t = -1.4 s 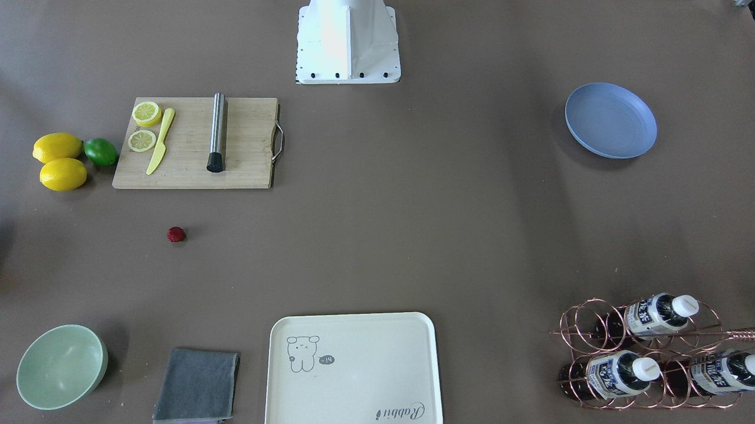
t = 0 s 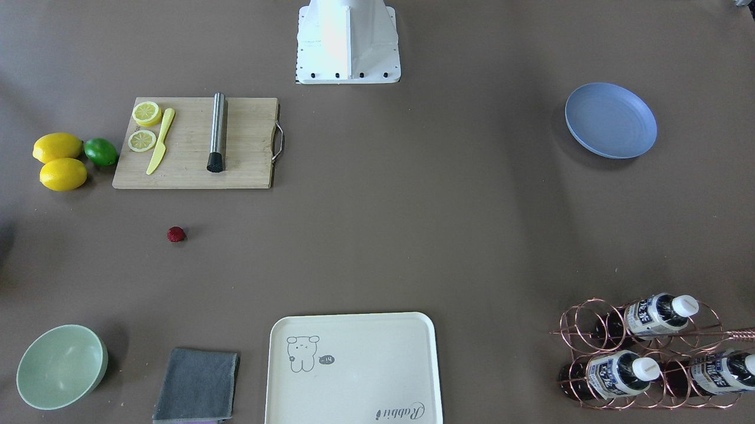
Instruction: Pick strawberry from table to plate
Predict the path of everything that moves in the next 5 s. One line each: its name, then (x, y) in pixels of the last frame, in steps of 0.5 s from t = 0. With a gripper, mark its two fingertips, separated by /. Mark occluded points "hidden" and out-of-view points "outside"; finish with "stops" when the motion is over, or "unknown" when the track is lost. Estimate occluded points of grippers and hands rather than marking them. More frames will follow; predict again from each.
blue plate: (610, 120) (610, 120) (610, 120) (610, 120) (609, 120) (606, 119) (603, 118) (589, 122) (543, 139) (469, 172) (394, 205)
right gripper: outside (737, 139)/(754, 153) (715, 134)/(737, 148) (680, 125)/(708, 139) (657, 121)/(685, 134) (651, 123)/(669, 132) (644, 125)/(653, 131) (628, 130)/(630, 134) (583, 147)/(586, 151) (513, 178)/(516, 181) (443, 208)/(446, 212)

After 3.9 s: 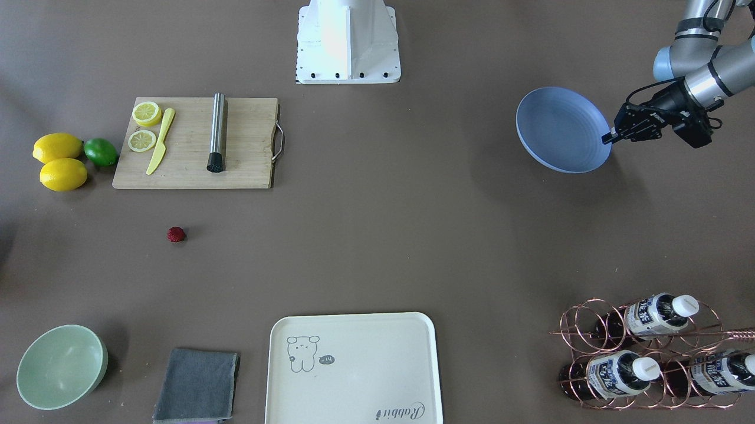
blue plate: (564, 130) (489, 163) (415, 196) (368, 212) (346, 213) stops
left gripper: outside outside outside outside outside outside outside (43, 232)/(0, 221) (116, 236)/(75, 226) (190, 240)/(153, 231) (187, 241)/(164, 234)
right gripper: (603, 139)/(605, 143) (532, 169)/(535, 173) (462, 200)/(465, 203) (415, 214)/(424, 219) (388, 214)/(410, 221) (463, 203)/(499, 214) (555, 190)/(605, 205) (685, 172)/(731, 187) outside outside outside

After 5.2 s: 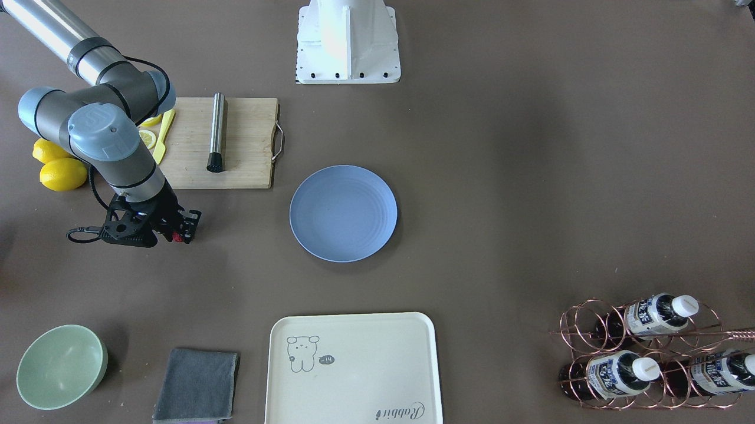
red strawberry: (177, 234) (213, 228) (260, 222) (313, 216) (343, 212) hidden hidden (377, 224) stops
left gripper: (186, 241)/(170, 236) (221, 236)/(205, 229) (268, 231)/(253, 223) (320, 225)/(306, 218) (351, 220)/(335, 213) (358, 221)/(329, 210) (356, 223)/(316, 209) (311, 231)/(270, 219) (189, 231)/(146, 218) (68, 231)/(22, 217) outside

